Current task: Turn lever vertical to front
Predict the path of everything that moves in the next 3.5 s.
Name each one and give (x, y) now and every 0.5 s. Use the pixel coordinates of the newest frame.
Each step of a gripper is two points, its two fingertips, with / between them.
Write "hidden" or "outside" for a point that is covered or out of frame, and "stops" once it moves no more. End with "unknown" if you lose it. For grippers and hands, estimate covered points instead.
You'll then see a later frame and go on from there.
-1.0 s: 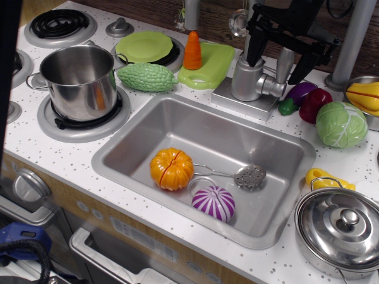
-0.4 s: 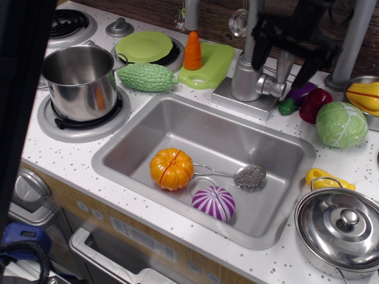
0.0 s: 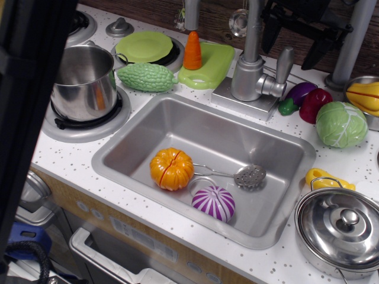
silver faucet lever: (284, 67) (284, 67) (284, 67) (278, 79) (276, 84) (275, 88) (274, 91) (274, 93)
black robot gripper: (265, 52)/(306, 70) (271, 56)/(306, 72) (273, 64)/(294, 74) (264, 82)/(288, 89) (262, 90)/(286, 95) (261, 96)/(285, 100) (260, 100)/(283, 104) (259, 102)/(282, 108)

